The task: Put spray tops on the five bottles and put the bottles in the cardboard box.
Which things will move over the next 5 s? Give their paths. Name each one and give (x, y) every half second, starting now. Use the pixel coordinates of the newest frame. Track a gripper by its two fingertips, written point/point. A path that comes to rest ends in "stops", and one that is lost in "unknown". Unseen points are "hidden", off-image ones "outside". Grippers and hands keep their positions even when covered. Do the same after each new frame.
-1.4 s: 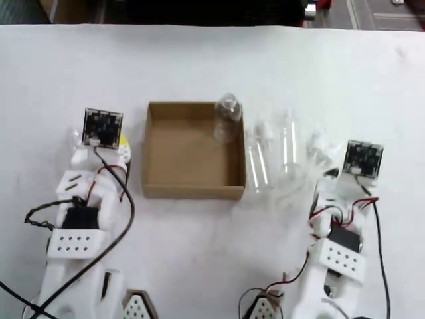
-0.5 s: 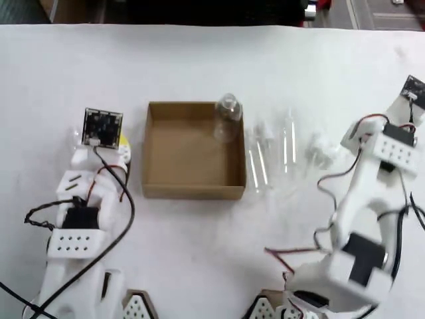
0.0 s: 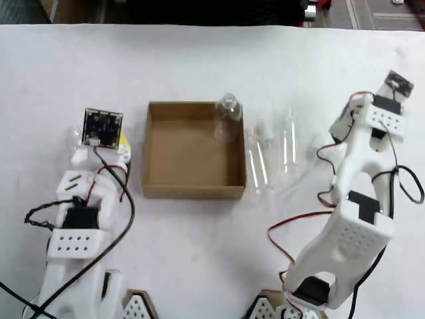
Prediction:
clear plastic bottle: (289, 146) (289, 146) (289, 146) (289, 146) (289, 146) hidden hidden (300, 140) (280, 152) (247, 156) (211, 137)
right gripper: (337, 139)/(347, 144) (316, 129)/(330, 132) (295, 120)/(313, 121) (284, 118)/(301, 119) (288, 112)/(301, 112) (297, 98)/(312, 98) (306, 89)/(323, 89) (297, 86)/(317, 85) (270, 98)/(290, 95) (231, 112)/(249, 103) (191, 103)/(207, 92)

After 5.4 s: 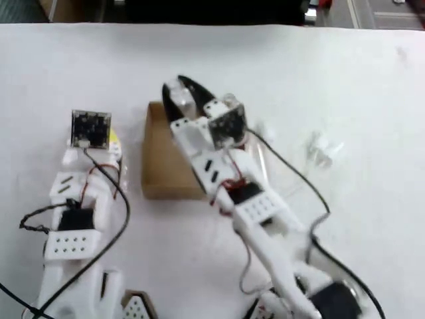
clear plastic bottle: (185, 110) (189, 109) (192, 109) (195, 110) (197, 112) (199, 114) stops
right gripper: (165, 84)/(179, 76) (170, 83)/(184, 76) (176, 83)/(189, 77) (180, 84)/(194, 77) (181, 85)/(200, 77) (183, 87)/(206, 76) (181, 87)/(205, 76) (185, 72)/(213, 59) (272, 75)/(308, 66) (333, 113)/(368, 115) (296, 151)/(323, 150)

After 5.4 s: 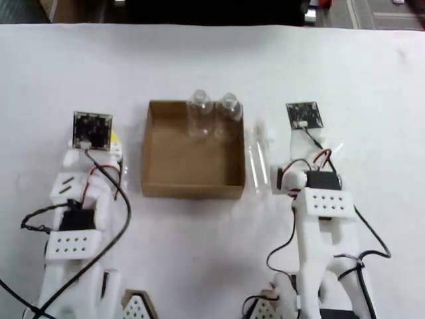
clear plastic bottle: (258, 164) (258, 164) (258, 164) (259, 163) (267, 162) (280, 163) stops
white spray top: (265, 138) (265, 138) (265, 138) hidden hidden (276, 133) (276, 133) hidden hidden hidden hidden
right gripper: (287, 170)/(312, 169) (282, 169)/(305, 166) (266, 160)/(289, 156) (258, 161)/(278, 157) (264, 165)/(280, 161) (284, 174)/(297, 169) (291, 187)/(304, 179) (281, 177)/(296, 167) (272, 166)/(287, 156) (264, 157)/(279, 147) (265, 154)/(278, 145)

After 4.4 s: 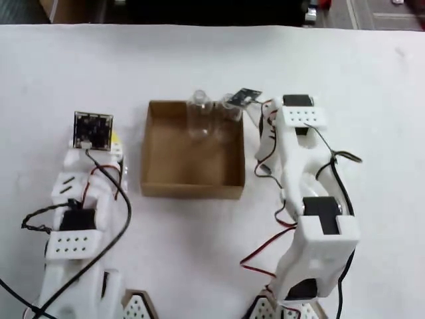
clear plastic bottle: (280, 164) (280, 164) (280, 164) (280, 164) (288, 161) hidden hidden (287, 159) (215, 143) (173, 122) (170, 113)
left gripper: (96, 133)/(110, 131) (96, 133)/(110, 131) (96, 133)/(110, 131) (96, 133)/(110, 131) (96, 133)/(110, 131) (96, 133)/(110, 131) (96, 133)/(110, 131) (96, 133)/(110, 131) (96, 133)/(110, 131) (85, 131)/(99, 128) (76, 128)/(90, 125)
right gripper: (264, 158)/(280, 148) (265, 155)/(278, 145) (265, 152)/(277, 143) (265, 150)/(276, 142) (271, 147)/(282, 139) (273, 146)/(285, 138) (270, 139)/(284, 132) (267, 126)/(282, 121) (199, 119)/(216, 110) (162, 100)/(177, 92) (157, 91)/(170, 85)

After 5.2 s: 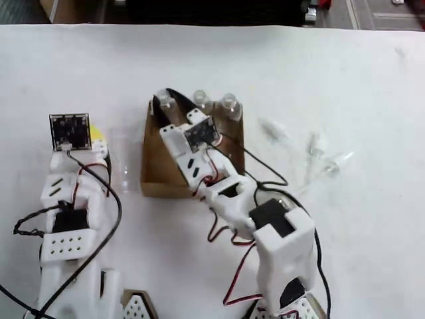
left gripper: (76, 128)/(90, 125) (76, 128)/(90, 125) (76, 127)/(90, 124) (76, 127)/(90, 124) (77, 127)/(91, 124) (78, 128)/(92, 125) (78, 129)/(92, 127) (75, 132)/(89, 130) (66, 139)/(80, 139) (46, 150)/(58, 150) (45, 147)/(58, 145)
right gripper: (155, 95)/(167, 88) (153, 96)/(165, 88) (155, 91)/(167, 84) (160, 86)/(179, 75) (178, 86)/(201, 74) (249, 109)/(262, 107) (294, 143)/(302, 147) (299, 150)/(307, 153) (299, 148)/(307, 150) (297, 150)/(305, 152) (296, 151)/(303, 154)

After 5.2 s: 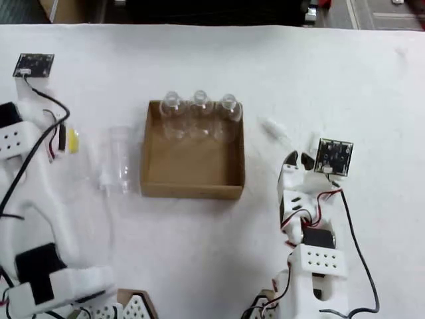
left gripper: (56, 138)/(72, 134) (58, 140)/(75, 139) (58, 137)/(74, 136) (57, 137)/(74, 136) (57, 136)/(73, 135) (56, 134)/(73, 133) (56, 132)/(73, 130) (61, 134)/(77, 132) (68, 142)/(85, 140) (69, 137)/(89, 132) (70, 133)/(93, 126)
right gripper: (296, 151)/(303, 154) (296, 148)/(304, 150) (296, 148)/(304, 150) (296, 148)/(304, 150) (295, 148)/(303, 150) (293, 149)/(302, 150) (293, 150)/(303, 151) (296, 150)/(315, 151) stops

